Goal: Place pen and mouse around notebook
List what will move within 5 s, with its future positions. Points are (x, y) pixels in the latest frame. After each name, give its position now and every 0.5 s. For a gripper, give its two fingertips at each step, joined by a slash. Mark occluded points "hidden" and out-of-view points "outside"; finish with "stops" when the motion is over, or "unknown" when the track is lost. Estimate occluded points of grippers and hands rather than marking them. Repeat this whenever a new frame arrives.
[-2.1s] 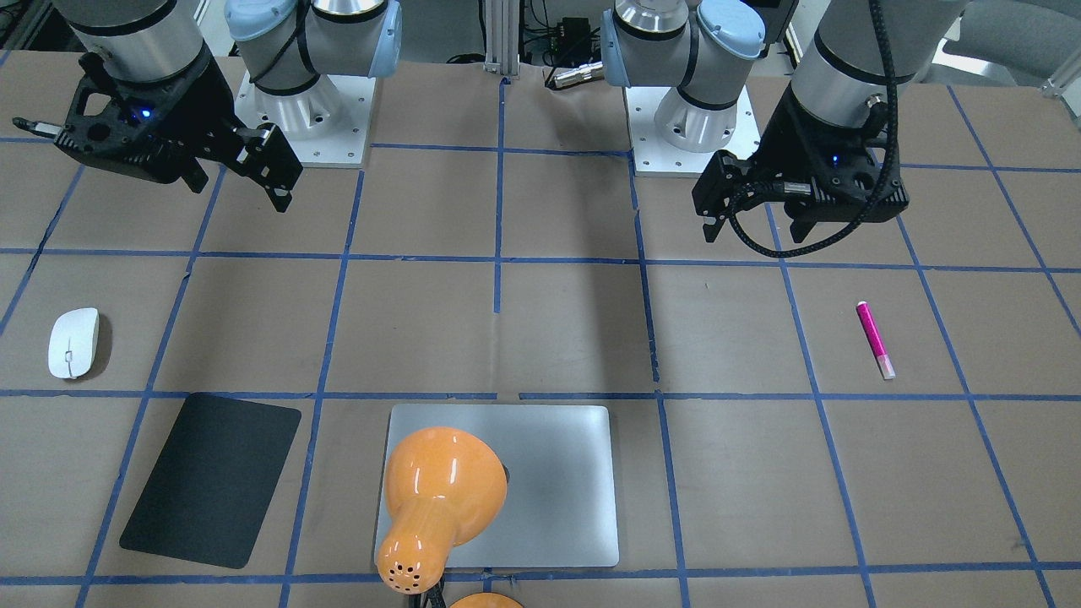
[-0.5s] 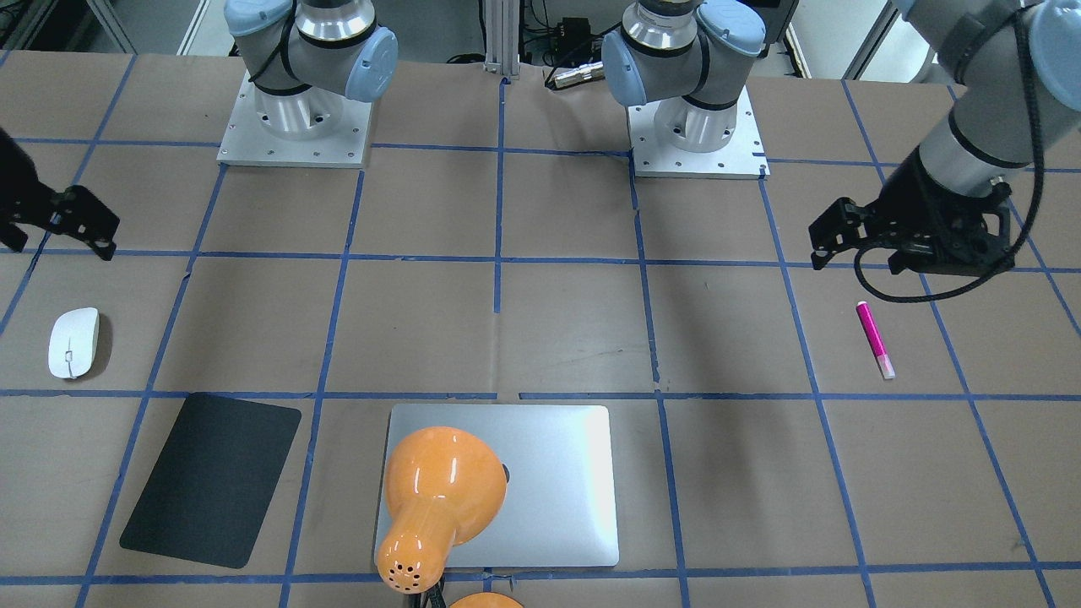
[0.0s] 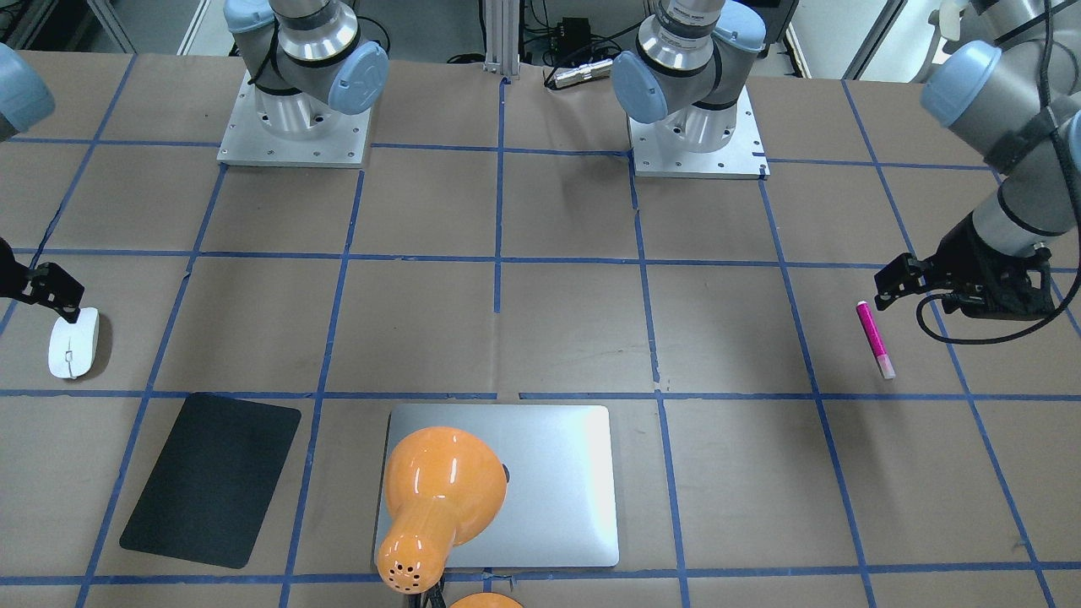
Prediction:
white computer mouse: (73, 343) (73, 343) (73, 343) (73, 343) (73, 343) (73, 343) (64, 354) (64, 372) (115, 418) (166, 465) (201, 491)
pink pen: (875, 339) (875, 339) (875, 339) (865, 338) (847, 335) (830, 332) (708, 323) (579, 315) (547, 321) (514, 327) (495, 331)
robot's left gripper: (940, 306)/(878, 303) (910, 336)/(867, 337) (900, 349)/(862, 350) (883, 352)/(873, 352) (888, 346)/(879, 347) (853, 343)/(844, 347) (726, 339)/(718, 347) (584, 314)/(580, 324) (516, 317)/(515, 326) (510, 323)/(508, 342) (539, 319)/(527, 372)
robot's right gripper: (73, 318)/outside (85, 328)/(20, 328) (94, 341)/(31, 343) (103, 343)/(41, 348) (108, 341)/(46, 346) (107, 344)/(58, 348) (98, 346)/(58, 348) (88, 375)/(45, 373) (137, 433)/(94, 426) (194, 493)/(152, 483) (230, 497)/(188, 485)

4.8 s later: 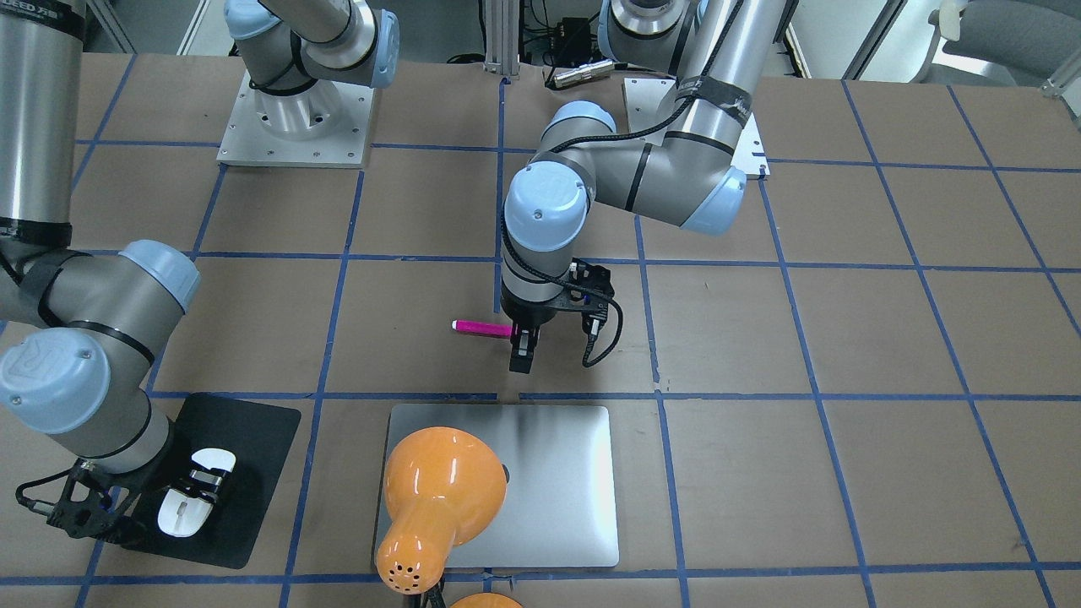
robot's left gripper: (525, 324)/(519, 363) (577, 300)/(542, 348) (662, 258)/(594, 276) (688, 228)/(611, 226) (697, 216)/(619, 213) (699, 215)/(620, 212) (697, 214)/(617, 211) (702, 217)/(622, 213) (724, 221)/(645, 220) stops
robot's right gripper: (222, 499)/(181, 488) (235, 491)/(190, 478) (228, 458)/(163, 440) (224, 338)/(150, 321) (273, 245)/(193, 234) (275, 218)/(194, 207) (273, 200)/(190, 189) (281, 196)/(200, 187) stops

